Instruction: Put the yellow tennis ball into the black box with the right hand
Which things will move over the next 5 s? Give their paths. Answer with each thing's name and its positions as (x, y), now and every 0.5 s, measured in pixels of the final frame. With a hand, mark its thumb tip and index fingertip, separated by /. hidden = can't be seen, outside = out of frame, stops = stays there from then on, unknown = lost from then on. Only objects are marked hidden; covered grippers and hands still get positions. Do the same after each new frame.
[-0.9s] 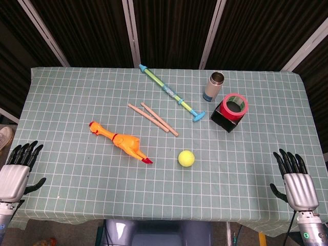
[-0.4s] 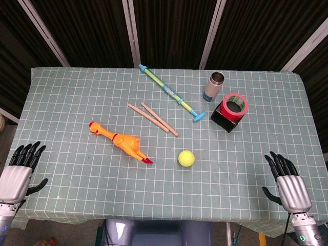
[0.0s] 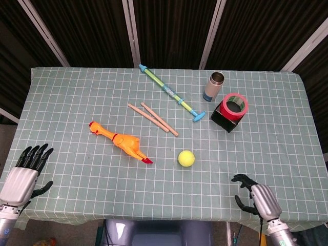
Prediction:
yellow tennis ball: (186, 158) (186, 158) (186, 158) (186, 158) (186, 158) (190, 151) (193, 148) (202, 140) (212, 135) (219, 132) (222, 126)
left robot hand: (52, 181)/(53, 149) (51, 181)/(51, 147) (49, 180)/(48, 146) (48, 179)/(47, 146) (47, 178)/(45, 145) (47, 177)/(45, 143) (47, 176)/(45, 143) (48, 175)/(46, 142) (50, 174)/(49, 142) (52, 173)/(51, 141) (55, 173)/(56, 141)
right robot hand: (236, 196)/(232, 180) (207, 193)/(216, 195) (189, 190)/(199, 196) (179, 187)/(186, 194) (180, 183)/(184, 189) (183, 175)/(183, 176) (186, 169)/(184, 169) (193, 161)/(191, 161) (202, 151)/(200, 152) (210, 149)/(208, 149) (219, 147)/(220, 145)

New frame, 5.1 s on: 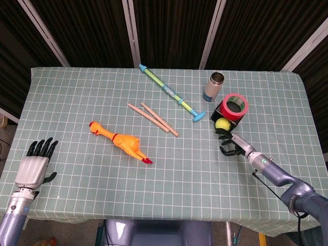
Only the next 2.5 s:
left robot hand: (56, 173)/(57, 141) (58, 172)/(61, 141) (56, 172)/(58, 141) (54, 173)/(55, 141) (52, 177)/(53, 144) (47, 182)/(47, 149)
right robot hand: (220, 147)/(222, 145) (222, 139)/(223, 130) (220, 136)/(218, 123) (217, 138)/(213, 122) (218, 155)/(210, 134) (225, 172)/(218, 147)

